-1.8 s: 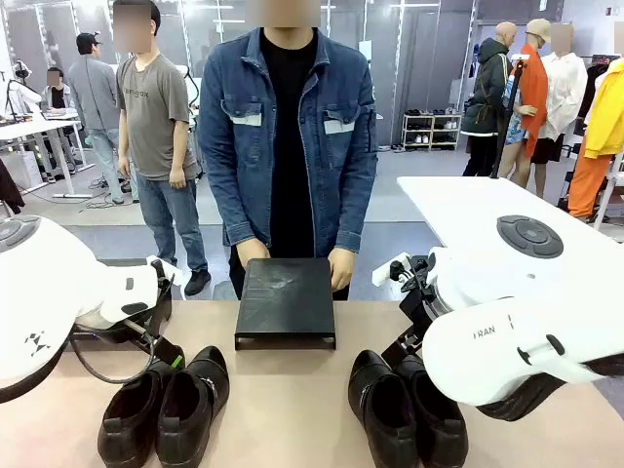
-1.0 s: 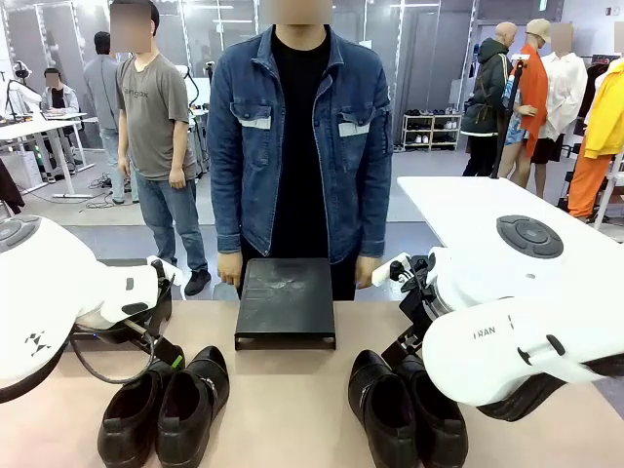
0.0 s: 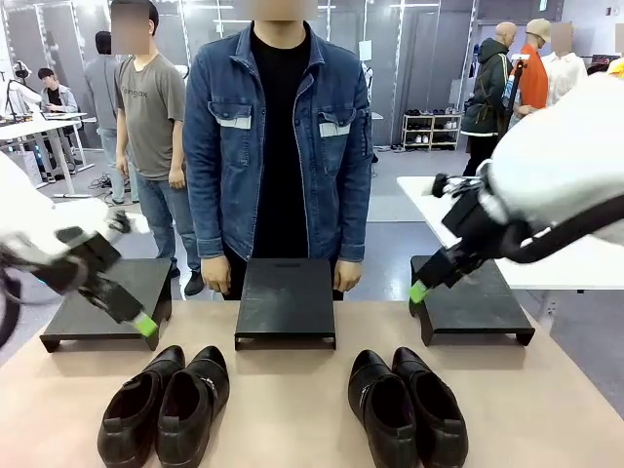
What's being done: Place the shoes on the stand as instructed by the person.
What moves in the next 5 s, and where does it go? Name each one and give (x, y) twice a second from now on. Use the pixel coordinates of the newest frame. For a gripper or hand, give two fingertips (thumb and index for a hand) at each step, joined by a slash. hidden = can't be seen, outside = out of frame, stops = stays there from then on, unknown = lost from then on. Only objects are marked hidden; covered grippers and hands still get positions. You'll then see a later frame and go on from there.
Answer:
hand on the left: (229, 287)/(225, 293) (231, 286)/(227, 293) (231, 285)/(227, 292) (232, 286)/(228, 293) (234, 287)/(230, 294) (235, 288)/(231, 295) (233, 289)/(229, 296) (222, 291)/(218, 298) (212, 293)/(207, 300) (214, 289)/(209, 295) (223, 285)/(218, 291)
hand on the right: (334, 285)/(339, 291) (336, 284)/(340, 290) (338, 285)/(341, 290) (338, 284)/(343, 290) (338, 285)/(343, 291) (346, 249)/(353, 258) (347, 198)/(358, 214) (323, 206)/(335, 227) (299, 215)/(313, 240) (293, 217)/(306, 245) (297, 217)/(308, 245)
robot's left gripper: (151, 332)/(128, 318) (22, 296)/(34, 303) outside outside outside outside outside outside outside outside outside
robot's right gripper: (443, 286)/(412, 297) (525, 272)/(515, 258) outside outside outside stops

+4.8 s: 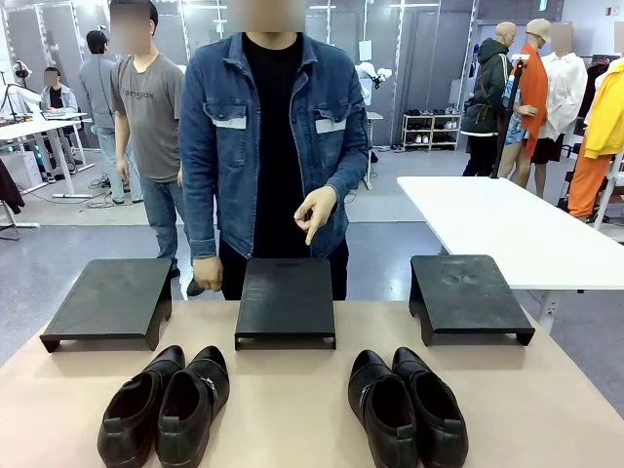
pair of black leather shoes: (164, 409) (164, 409) (164, 409) (164, 409) (164, 409) (164, 409) (163, 409) (161, 409) (173, 369) (193, 301) (245, 254)
hand on the left: (220, 285)/(215, 291) (227, 285)/(222, 291) (233, 285)/(228, 291) (239, 285)/(235, 291) (238, 284)/(234, 291) stops
robot's left gripper: outside (55, 261)/(32, 280) (132, 329)/(78, 329) (166, 371)/(110, 375) (184, 393)/(130, 400) (183, 401)/(130, 407) (163, 409)/(156, 409) (163, 408)/(148, 409) (162, 394)/(158, 394) (189, 302)/(185, 303) (240, 253)/(235, 254)

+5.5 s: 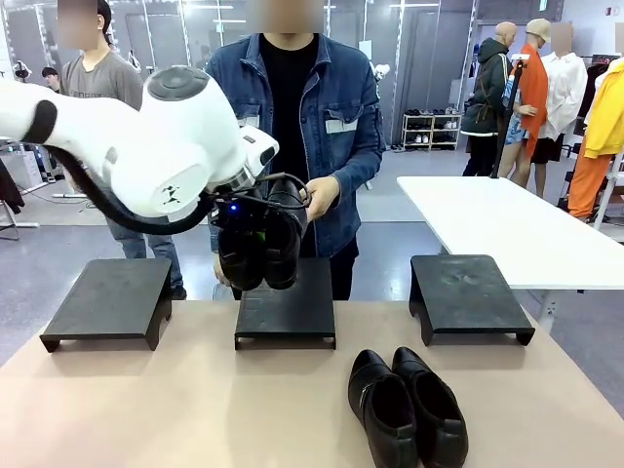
pair of black leather shoes: (261, 233) (267, 247) (274, 262) (280, 276) (281, 284) stops
hand on the left: (236, 280)/(231, 287) (238, 279)/(233, 285) (240, 277)/(236, 284) (242, 276)/(238, 283) (243, 276)/(239, 283) (243, 276)/(239, 283) (245, 275)/(241, 282) (247, 275)/(243, 282) (250, 274)/(245, 281) (258, 272)/(253, 279) (266, 272)/(261, 279)
hand on the right: (296, 200)/(302, 230) (297, 199)/(304, 228) (298, 198)/(306, 226) (298, 197)/(307, 224) (298, 196)/(305, 224) (300, 197)/(306, 226) (307, 207)/(314, 231) (316, 219)/(323, 237) (325, 231)/(332, 243) (374, 281)/(379, 287) (374, 284)/(379, 290)
robot's left gripper: (262, 237)/(258, 237) (278, 250)/(275, 251) (281, 269)/(277, 269) (280, 276)/(277, 276) (294, 274)/(263, 276) (299, 264)/(262, 267) (298, 262)/(260, 265) (298, 262)/(260, 265) (298, 262)/(260, 265) (294, 260)/(255, 261) (228, 242)/(186, 244)

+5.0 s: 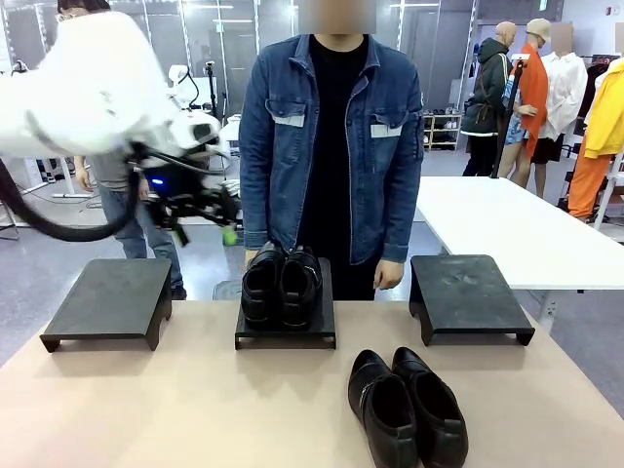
hand on the left: (266, 272)/(261, 279) (271, 270)/(266, 277) (270, 270)/(266, 277) (260, 272)/(255, 279) (227, 240)/(220, 242) (162, 153)/(155, 144) (145, 207)/(132, 221) (160, 231)/(140, 249) (163, 228)/(144, 246) (168, 223)/(149, 241) (174, 218)/(154, 236)
hand on the right: (374, 284)/(379, 290) (385, 284)/(391, 290) (378, 284)/(384, 290) (361, 283)/(367, 288) (346, 282)/(351, 288) (334, 283)/(339, 288) (330, 282)/(334, 287) (331, 281)/(336, 286) (334, 283)/(339, 289) (344, 285)/(349, 290) (354, 287)/(360, 292)
robot's left gripper: (228, 242)/(186, 244) (88, 255)/(68, 271) outside outside outside/(2, 379) outside outside outside outside outside/(4, 366) (71, 285)/(71, 326)

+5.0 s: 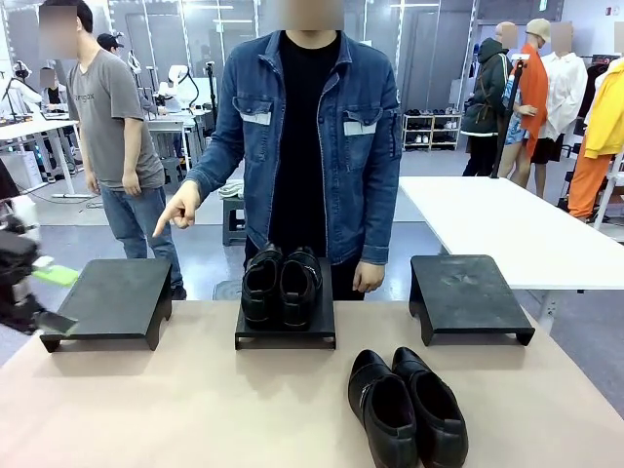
pair of black leather shoes: (409, 409) (409, 409) (409, 409) (409, 409) (409, 409) (409, 409) (409, 409) (409, 409) (409, 409) (410, 407) (418, 385)
hand on the right: (354, 287)/(360, 292) (360, 289)/(366, 294) (367, 292)/(372, 296) (369, 292)/(374, 296) outside outside outside outside outside outside outside
robot's left gripper: (71, 285)/(71, 326) (222, 287)/(185, 324) (331, 286)/(277, 316) (393, 325)/(330, 341) (424, 352)/(361, 361) (454, 367)/(394, 374) (452, 390)/(395, 393) (440, 400)/(389, 403) (427, 411)/(395, 412) (414, 411)/(408, 411) (425, 387)/(420, 388)

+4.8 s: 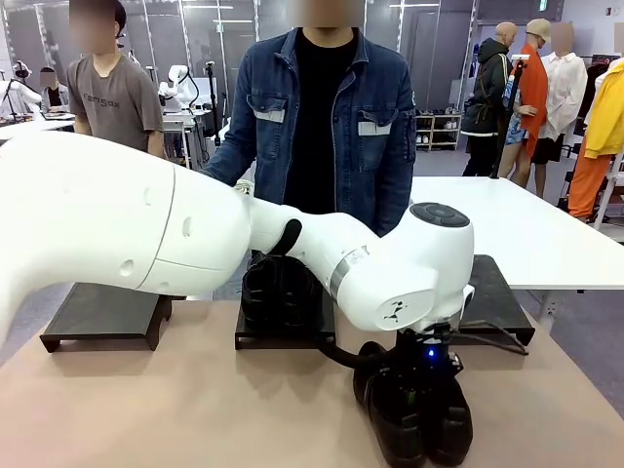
pair of black leather shoes: (413, 404) (424, 357) (356, 323) (284, 301) (206, 294) (127, 287) (106, 278) (101, 267) (95, 257) (104, 267) (111, 274)
hand on the left: outside outside outside (180, 218)/(160, 232) (180, 216)/(159, 230) (180, 214)/(159, 228) (180, 213)/(159, 227) (180, 212)/(159, 228) (179, 211)/(159, 228) (178, 204)/(157, 222) (177, 199)/(156, 217)
robot's left gripper: (418, 402)/(413, 402) (430, 354)/(425, 355) (371, 317)/(366, 317) (280, 287)/(275, 287) (169, 276)/(165, 276) (110, 282)/(106, 282) (111, 289)/(107, 289) (95, 283)/(91, 283) (91, 257)/(87, 257) (107, 258)/(103, 258) (108, 274)/(105, 274)

